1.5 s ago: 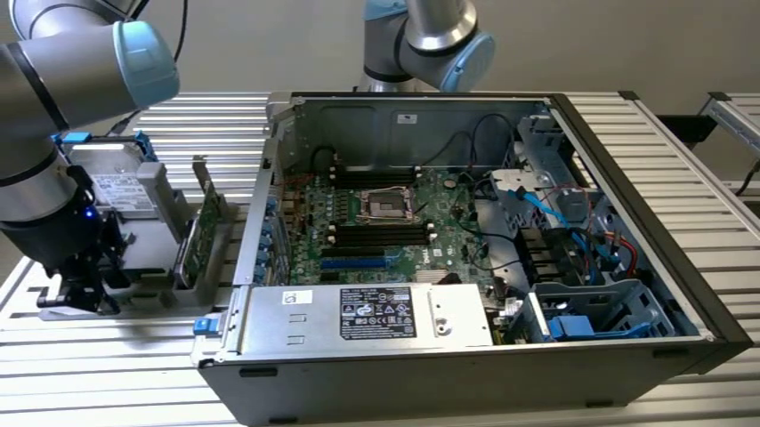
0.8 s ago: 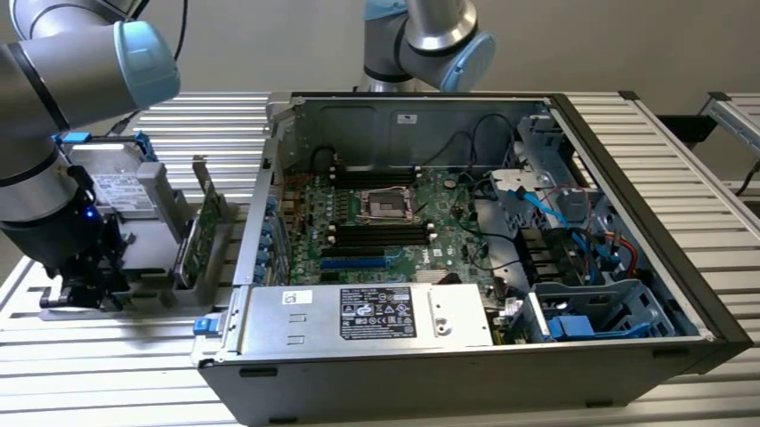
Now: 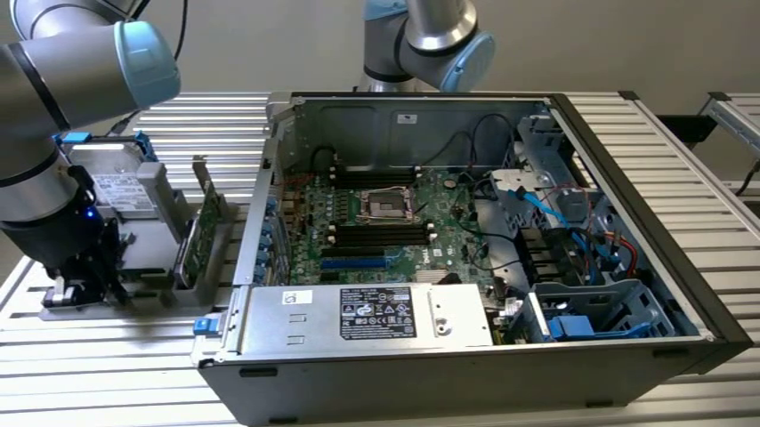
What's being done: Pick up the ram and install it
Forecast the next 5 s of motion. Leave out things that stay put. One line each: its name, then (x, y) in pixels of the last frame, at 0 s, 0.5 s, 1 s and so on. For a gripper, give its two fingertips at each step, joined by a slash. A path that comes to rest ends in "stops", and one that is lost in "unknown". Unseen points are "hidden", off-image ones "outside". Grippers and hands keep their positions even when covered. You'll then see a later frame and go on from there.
green RAM stick: (106, 297) (106, 297) (106, 297) (102, 293) (99, 289) (95, 285) (92, 274) (89, 260) (93, 249) (102, 237) (115, 224)
gripper: (116, 299)/(114, 301) (116, 299)/(114, 301) (114, 297)/(113, 300) (110, 293)/(109, 295) (105, 287)/(104, 289) (100, 279)/(99, 281) (97, 268)/(95, 271) (100, 258)/(98, 261) (106, 247)/(105, 250) (116, 235)/(115, 238) (132, 223)/(131, 226)

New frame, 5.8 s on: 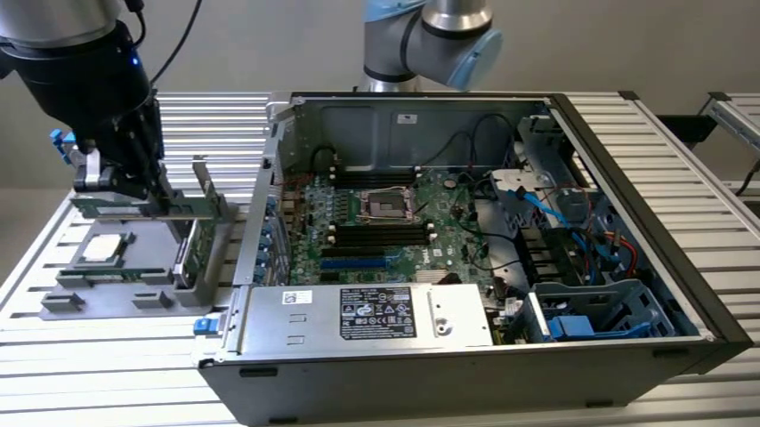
green RAM stick: (146, 208) (165, 199) (184, 190) (208, 181) (232, 175) (255, 170) (277, 168) (298, 165) (317, 162) (330, 161) (343, 160)
gripper: (162, 206)/(161, 209) (183, 197)/(182, 199) (205, 188)/(204, 190) (228, 179)/(227, 182) (250, 173)/(250, 175) (273, 169)/(273, 172) (295, 167)/(295, 170) (315, 165)/(315, 168) (330, 162)/(330, 165) (344, 161)/(345, 163) (359, 161)/(359, 163)

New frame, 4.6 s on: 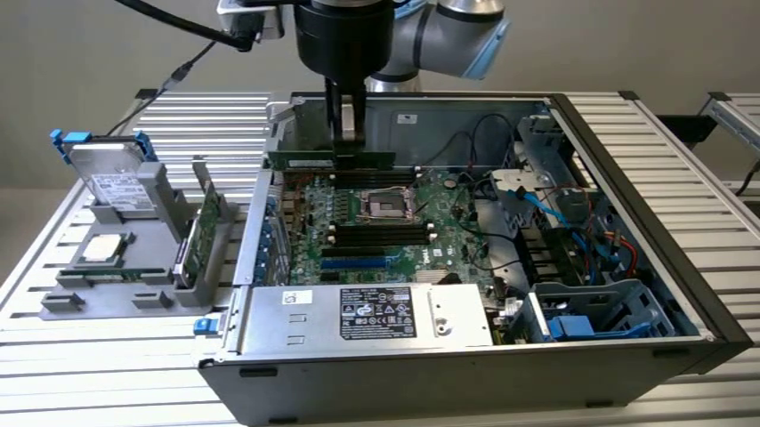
green RAM stick: (332, 161) (346, 160) (360, 159) (368, 159) (374, 159) (379, 160) (382, 158) stops
gripper: (347, 161)/(347, 163) (361, 161)/(362, 163) (372, 160)/(372, 162) (379, 159)/(380, 162) (386, 160)/(387, 162) (392, 160)/(392, 163) (393, 159)/(393, 161) stops

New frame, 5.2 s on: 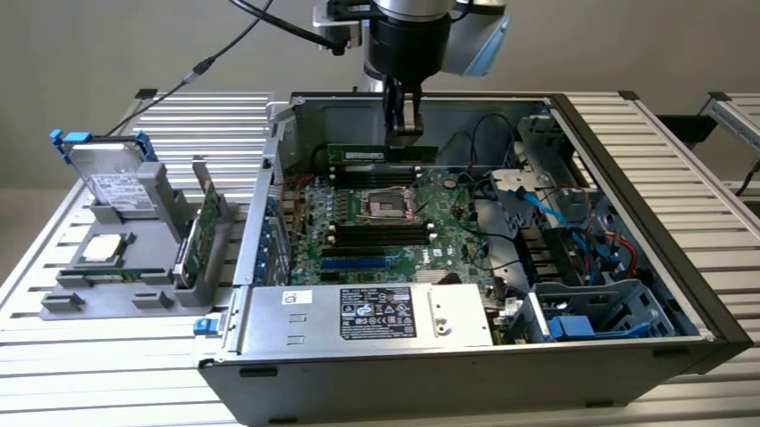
green RAM stick: (382, 154) (382, 160) (382, 173) (381, 179) (381, 182) (380, 186) (380, 189) (380, 195) (380, 202) (380, 208) (379, 215)
gripper: (393, 154)/(393, 156) (392, 159)/(392, 161) (392, 173)/(393, 175) (392, 178)/(392, 180) (391, 182)/(391, 184) (390, 186)/(390, 188) (390, 190)/(390, 192) (389, 194)/(389, 196) (389, 201)/(389, 203) (389, 209)/(389, 211) (389, 218)/(390, 220)

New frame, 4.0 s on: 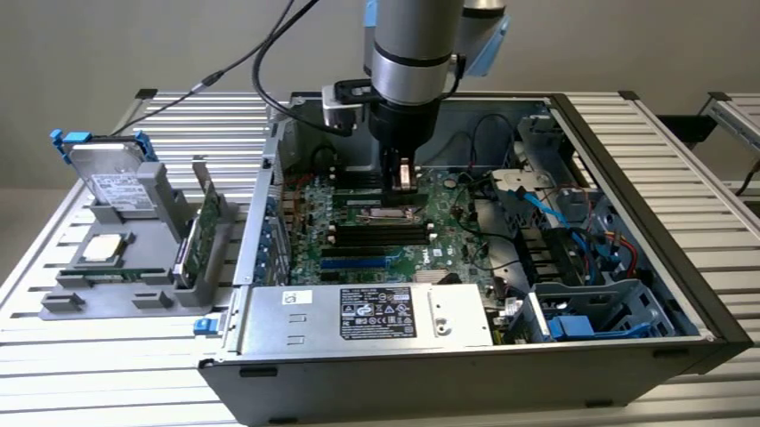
green RAM stick: (380, 202) (380, 208) (379, 215) (379, 221) (379, 228) stops
gripper: (389, 201)/(389, 203) (389, 209)/(389, 211) (389, 218)/(390, 220) (389, 224)/(390, 226) stops

